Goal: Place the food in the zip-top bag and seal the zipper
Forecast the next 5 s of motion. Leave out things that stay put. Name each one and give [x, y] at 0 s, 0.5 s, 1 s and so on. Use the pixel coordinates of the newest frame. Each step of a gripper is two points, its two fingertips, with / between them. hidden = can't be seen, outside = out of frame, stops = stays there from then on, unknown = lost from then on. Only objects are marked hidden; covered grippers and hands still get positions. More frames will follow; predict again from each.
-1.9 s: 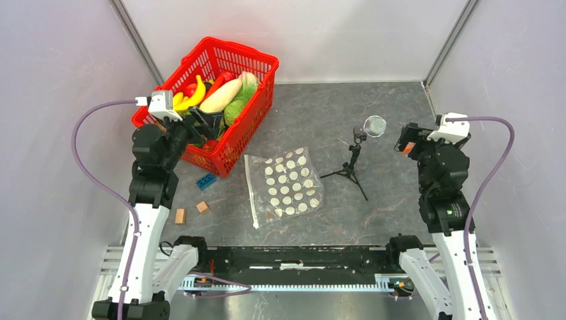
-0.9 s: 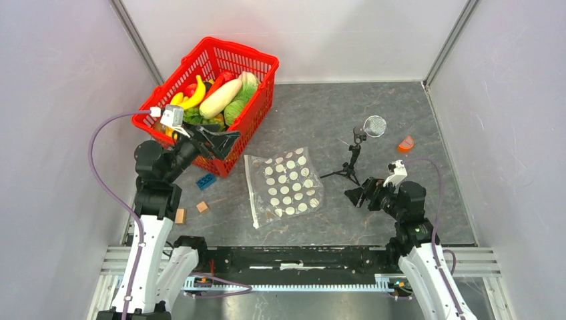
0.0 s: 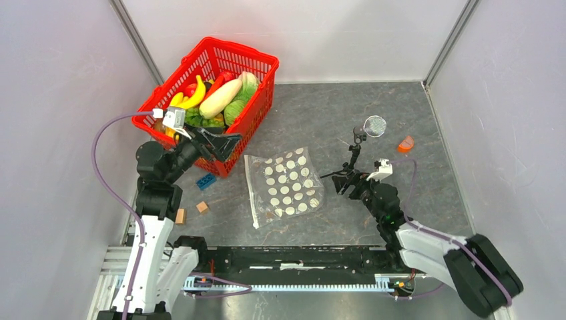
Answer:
clear zip-top bag with white dots: [284, 186] [284, 186] [284, 186] [284, 186] [284, 186] [284, 186] [288, 184] [302, 185] [309, 186] stops
microphone on black tripod: [356, 156] [361, 139] [368, 110] [373, 95] [375, 90] stops
robot's left gripper: [222, 128]/[239, 134] [221, 131]/[239, 137] [220, 134]/[238, 140] [220, 140]/[238, 146] [221, 154]/[239, 160] [221, 157]/[239, 162] [222, 160]/[240, 165] [230, 168]/[246, 174] [230, 174]/[247, 181] [222, 173]/[241, 178] [218, 172]/[238, 176]
robot's right gripper: [333, 176]/[350, 177] [333, 167]/[352, 170] [335, 136]/[351, 141] [336, 111]/[351, 117] [333, 129]/[350, 132] [313, 163]/[326, 158] [311, 174]/[313, 173] [329, 180]/[329, 180] [336, 170]/[352, 164] [289, 184]/[305, 175] [270, 182]/[280, 177]

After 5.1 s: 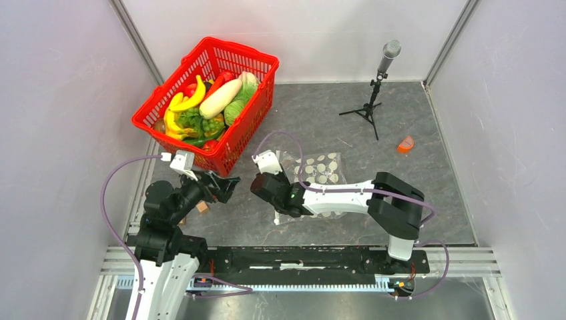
clear zip-top bag with white dots: [310, 187] [310, 187] [315, 177] [326, 174] [325, 173] [325, 173] [322, 171] [318, 170] [325, 170] stops
robot's left gripper: [218, 172]/[238, 176] [218, 172]/[238, 176] [218, 172]/[238, 176] [243, 175]/[259, 183] [280, 180]/[295, 187] [297, 178]/[303, 180] [300, 177]/[300, 177] [283, 176]/[283, 176] [284, 165]/[298, 170] [252, 122]/[277, 130] [207, 97]/[231, 96]
robot's right gripper: [271, 182]/[280, 178] [275, 184]/[279, 182] [286, 179]/[286, 179] [305, 171]/[305, 171] [306, 172]/[306, 172] [307, 172]/[307, 172] [309, 172]/[309, 172] [320, 168]/[320, 168] [325, 167]/[325, 167] [323, 165]/[323, 165] [319, 164]/[319, 164]

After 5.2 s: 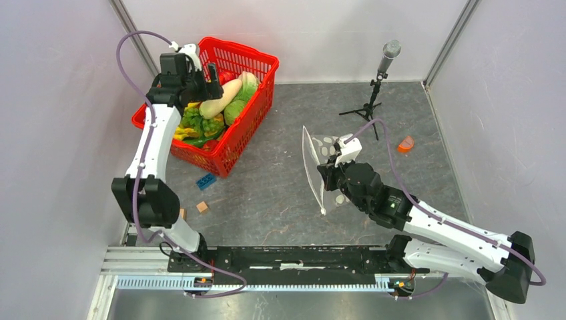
clear zip-top bag with white dots: [327, 171] [326, 171] [324, 171] [324, 171] [323, 169] [319, 167] [316, 169] [309, 172] [305, 175] stops
single yellow banana: [193, 96] [193, 96] [194, 94] [191, 91] [217, 113] [255, 139] [272, 151] [286, 166] [292, 183] [298, 186] [302, 186]
robot's left gripper: [199, 93]/[222, 91] [192, 80]/[211, 76] [204, 82]/[207, 81] [197, 70]/[201, 69] [220, 91]/[222, 90] [258, 108]/[259, 107] [291, 127]/[292, 128] [301, 154]/[300, 157] [306, 185]/[303, 189] [312, 185]/[309, 188] [319, 181]/[317, 184]
robot's right gripper: [319, 166]/[319, 166] [317, 167]/[317, 167] [317, 168]/[317, 168] [318, 170]/[318, 170] [314, 164]/[314, 164] [305, 165]/[305, 165] [300, 168]/[300, 168] stops

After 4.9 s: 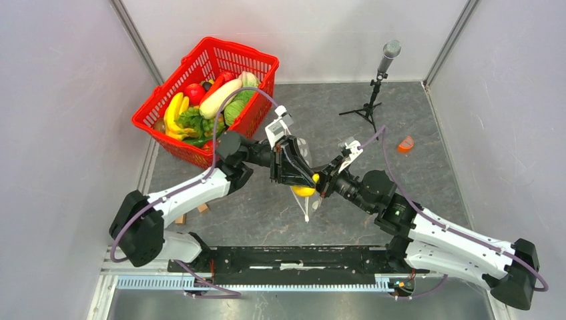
clear zip-top bag with white dots: [304, 176] [302, 177] [301, 176] [306, 162] [315, 159] [304, 163] [304, 164] stops
single yellow banana: [302, 186] [300, 190] [299, 192] [304, 180] [318, 174] [303, 180] [304, 180] [306, 179] stops
bunch of yellow bananas: [178, 118] [178, 118] [178, 118] [178, 118] hidden [178, 118] [177, 115] [177, 113] [180, 110] [188, 106] [227, 112]
robot's left gripper: [319, 181]/[317, 184] [314, 188]/[313, 191] [308, 173]/[306, 189] [278, 148]/[289, 175] [211, 112]/[237, 115] [166, 103]/[190, 94] [164, 109]/[183, 100] [171, 114]/[179, 111] [156, 102]/[164, 99] [171, 99]/[179, 97] [220, 100]/[223, 100]
robot's right gripper: [302, 171]/[302, 171] [305, 170]/[305, 170] [309, 170]/[309, 170] [316, 158]/[316, 158] [318, 155]/[318, 155] [315, 159]/[315, 159] [314, 160]/[314, 160] [314, 161]/[314, 161] [313, 163]/[313, 163] [310, 163]/[310, 163] [306, 163]/[306, 163]

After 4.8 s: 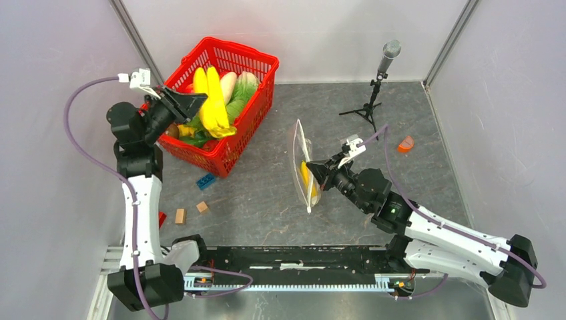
single yellow banana: [309, 179] [309, 183] [310, 184] [310, 184] [311, 185] [315, 187] [323, 191] [333, 191] [324, 193] [324, 189] [323, 189]
bunch of yellow bananas: [212, 103] [259, 133] [292, 151] [300, 148] [300, 155] [299, 160] [298, 166] [304, 171] [318, 186] [315, 181] [313, 180]
robot's left gripper: [201, 95]/[206, 94] [258, 111]/[260, 115] [289, 128]/[290, 133] [292, 128]/[295, 132] [292, 134]/[296, 138] [290, 140]/[295, 144] [291, 147]/[296, 153] [293, 151]/[299, 160] [273, 138]/[290, 157] [208, 117]/[235, 120] [185, 109]/[210, 103]
robot's right gripper: [308, 162]/[308, 162] [303, 164]/[303, 164] [301, 164]/[301, 164] [305, 161]/[305, 161] [311, 160]/[311, 160] [312, 161]/[312, 161] [313, 161]/[313, 161] [314, 160]/[314, 160] [319, 155]/[319, 155] [313, 162]/[313, 162] [312, 165]/[312, 165]

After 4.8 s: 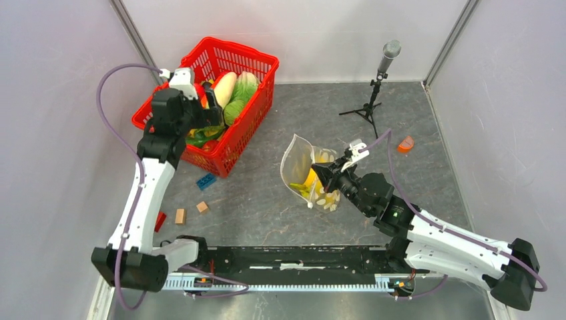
round red tomato: [194, 93] [194, 93] hidden hidden [183, 106] [184, 108] [190, 112] [195, 118] [190, 117] [209, 117] [233, 125]
robot's left gripper: [193, 110]/[219, 108] [178, 102]/[199, 90] [184, 95]/[202, 84] [184, 101]/[201, 91] [181, 115]/[198, 104] [177, 117]/[194, 106] [188, 118]/[205, 110] [190, 122]/[206, 115] [186, 121]/[199, 113] [202, 118]/[216, 114] [234, 121]/[248, 125]
robot's right gripper: [313, 164]/[313, 164] [308, 167]/[308, 167] [305, 166]/[305, 166] [304, 166]/[304, 166] [304, 166]/[304, 166] [303, 165]/[303, 165] [307, 161]/[307, 161] [305, 156]/[305, 156] [305, 157]/[305, 157] [315, 155]/[315, 155] [318, 154]/[318, 154]

